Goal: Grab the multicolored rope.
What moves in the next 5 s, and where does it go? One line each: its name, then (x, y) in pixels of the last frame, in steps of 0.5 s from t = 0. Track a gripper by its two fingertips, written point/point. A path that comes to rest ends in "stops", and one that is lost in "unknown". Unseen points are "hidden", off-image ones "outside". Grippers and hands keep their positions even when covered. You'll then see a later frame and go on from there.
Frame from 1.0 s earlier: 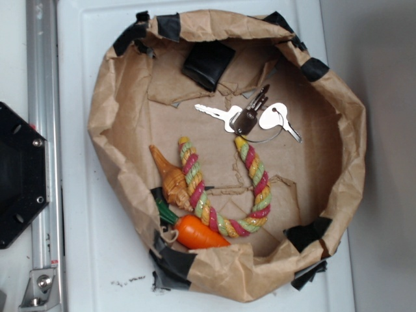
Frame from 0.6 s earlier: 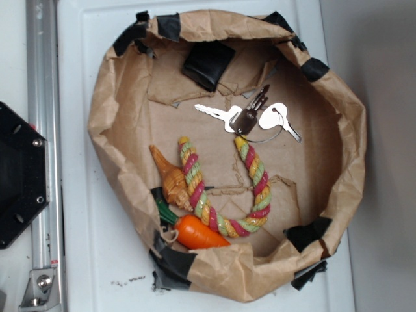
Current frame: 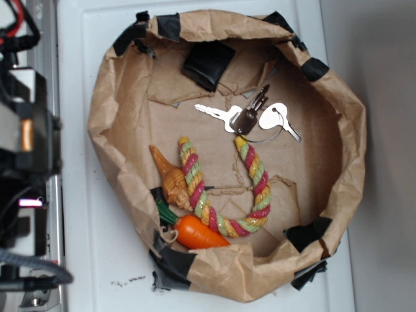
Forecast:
multicolored twisted rope: (225, 190) (225, 190) (225, 190) (225, 190) (225, 190) (225, 190) (225, 190) (226, 190) (226, 189) (236, 163) (266, 129)
robot gripper: outside outside (237, 88)/(237, 150) (250, 92)/(287, 135) (252, 93)/(296, 133) (211, 124)/(261, 150) (221, 169)/(270, 169) (236, 173)/(268, 170) (251, 177)/(266, 172) (264, 137)/(279, 129) (291, 88)/(307, 77)

